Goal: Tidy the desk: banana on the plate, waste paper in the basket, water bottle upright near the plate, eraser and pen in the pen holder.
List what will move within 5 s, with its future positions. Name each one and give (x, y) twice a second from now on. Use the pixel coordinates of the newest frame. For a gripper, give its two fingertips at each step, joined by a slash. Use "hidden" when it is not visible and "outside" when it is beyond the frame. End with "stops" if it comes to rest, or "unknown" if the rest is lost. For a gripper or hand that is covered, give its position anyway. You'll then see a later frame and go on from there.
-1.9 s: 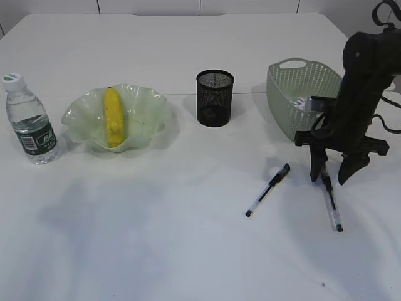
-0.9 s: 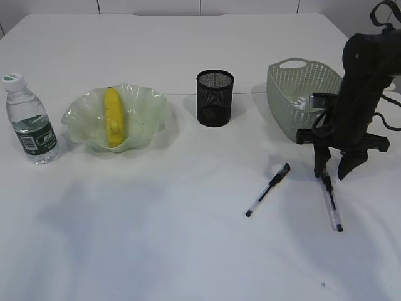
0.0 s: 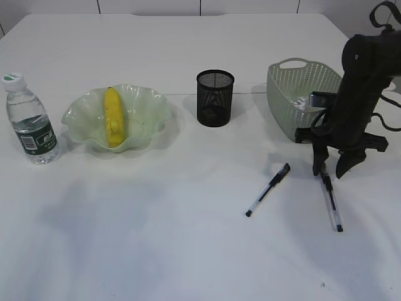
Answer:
robot's right gripper: (317, 172)/(336, 174) (316, 175)/(336, 177) (317, 175)/(336, 177) (317, 177)/(336, 179) (317, 177)/(336, 179) (317, 177)/(336, 179) (320, 178)/(335, 179) (321, 179)/(334, 180) (323, 179)/(331, 180) (325, 177)/(328, 177) (325, 177)/(328, 178)

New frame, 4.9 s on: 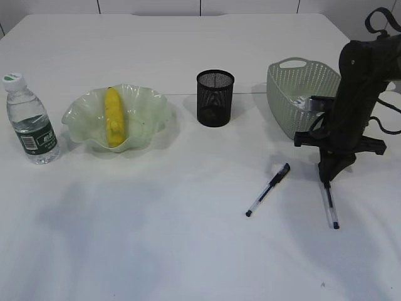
black-capped clear pen: (329, 194) (326, 197) (311, 181) (301, 154) (290, 117) (271, 86) (251, 56) (238, 28) (237, 9) (226, 27) (221, 41)
robot's right gripper: (325, 177)/(328, 177) (325, 181)/(328, 181) (305, 163)/(308, 163) (297, 136)/(300, 136) (289, 99)/(292, 100) (274, 67)/(276, 68) (251, 40)/(253, 41) (239, 2)/(242, 3) outside (228, 6)/(231, 6) (217, 29)/(219, 29)

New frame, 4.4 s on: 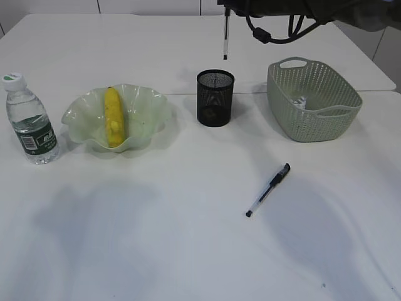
black-capped clear pen: (227, 24) (222, 38) (218, 52) (215, 64) (217, 62) (219, 61) (214, 80) (214, 90) stops
robot's right gripper: outside (222, 25)/(224, 25) (214, 45)/(216, 45) (215, 50)/(217, 50) (216, 49)/(218, 48) (218, 46)/(222, 46) (218, 45)/(223, 45) (216, 46)/(221, 46) (214, 14)/(219, 14) (227, 7)/(234, 6) outside

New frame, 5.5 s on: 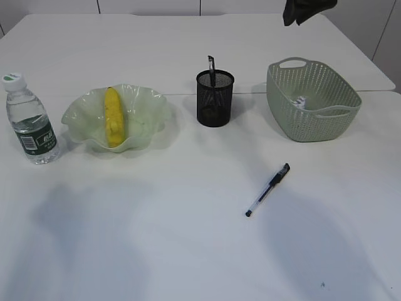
robot's right gripper: (288, 20)/(297, 19) (291, 15)/(300, 13) (298, 32)/(308, 32) (295, 73)/(306, 75) (279, 109)/(290, 113) (270, 120)/(281, 125) (274, 150)/(285, 155) (279, 156)/(291, 160) (279, 165)/(290, 169) stops

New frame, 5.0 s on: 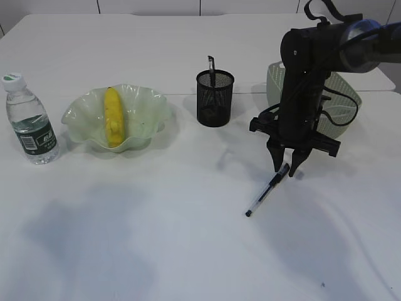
robot's right gripper: (279, 168)/(290, 172) (284, 167)/(295, 171) (279, 167)/(291, 171) (272, 171)/(284, 176) (269, 168)/(281, 173) (268, 165)/(280, 170) (275, 170)/(288, 174) (274, 168)/(286, 172) (267, 161)/(279, 166) (272, 164)/(284, 168) (272, 163)/(285, 166)

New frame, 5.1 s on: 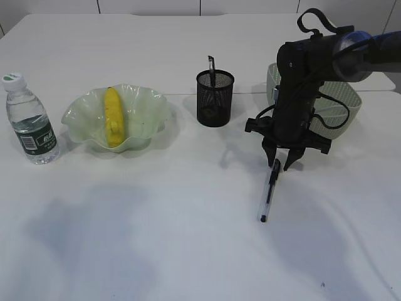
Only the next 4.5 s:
black-capped clear pen: (271, 190) (271, 190) (270, 190) (268, 189) (266, 188) (263, 176) (253, 127) (246, 93) (239, 63) (233, 34)
robot's right gripper: (272, 162)/(285, 166) (270, 162)/(282, 165) (273, 168)/(286, 172) (269, 173)/(281, 177) (271, 174)/(275, 175) (268, 169)/(272, 170) (255, 112)/(259, 113) (246, 77)/(249, 77) (239, 49)/(242, 49) (234, 13)/(237, 14)

